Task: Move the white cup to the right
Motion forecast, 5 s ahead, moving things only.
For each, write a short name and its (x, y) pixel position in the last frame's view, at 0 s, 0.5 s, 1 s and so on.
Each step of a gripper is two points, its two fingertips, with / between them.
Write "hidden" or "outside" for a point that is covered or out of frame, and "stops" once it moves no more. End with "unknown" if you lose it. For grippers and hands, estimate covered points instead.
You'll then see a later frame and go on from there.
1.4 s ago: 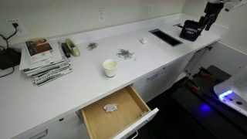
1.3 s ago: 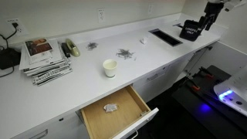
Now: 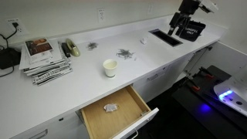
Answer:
white paper cup: (110, 68) (110, 68) (110, 68) (110, 68) (110, 68) (110, 68) (110, 68) (110, 68) (111, 67) (115, 61) (126, 48)
gripper: (176, 35)/(169, 35) (154, 42)/(145, 42) (154, 41)/(146, 41) (153, 41)/(144, 42) (139, 44)/(130, 47) (126, 51)/(116, 55) (120, 56)/(109, 60) (118, 60)/(111, 63) (115, 62)/(114, 62) (118, 56)/(117, 56) (131, 41)/(131, 42)

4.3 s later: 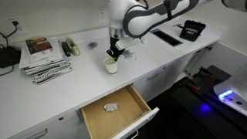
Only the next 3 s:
white paper cup: (111, 66) (122, 52) (132, 43) (137, 43) stops
gripper: (116, 60)/(116, 61) (127, 45)/(126, 45) (137, 39)/(137, 39) (143, 41)/(142, 41) (144, 42)/(142, 42) (150, 41)/(142, 39) (157, 33)/(146, 30)

